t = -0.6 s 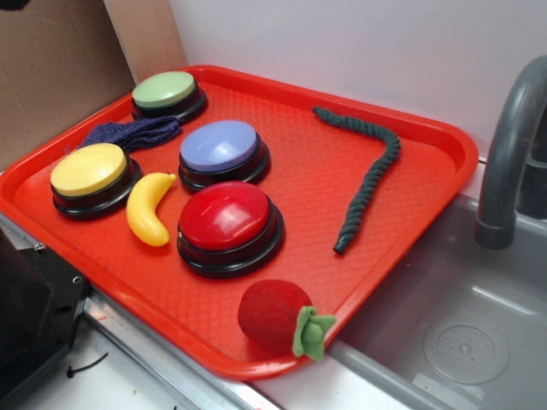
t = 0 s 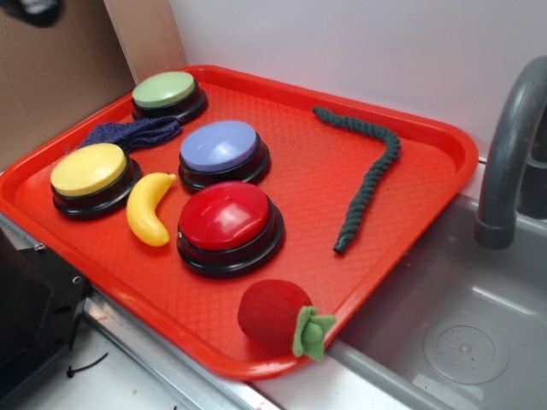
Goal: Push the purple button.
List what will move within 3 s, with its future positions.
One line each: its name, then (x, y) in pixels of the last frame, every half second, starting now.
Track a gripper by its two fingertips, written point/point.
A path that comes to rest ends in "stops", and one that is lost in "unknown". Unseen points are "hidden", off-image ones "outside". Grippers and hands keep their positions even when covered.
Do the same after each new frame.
robot's right gripper: (16, 7)/(60, 23) (138, 75)/(178, 94) (191, 120)/(228, 138) (208, 120)/(244, 140) (194, 91)/(232, 110) (182, 69)/(222, 87) (166, 58)/(207, 75)

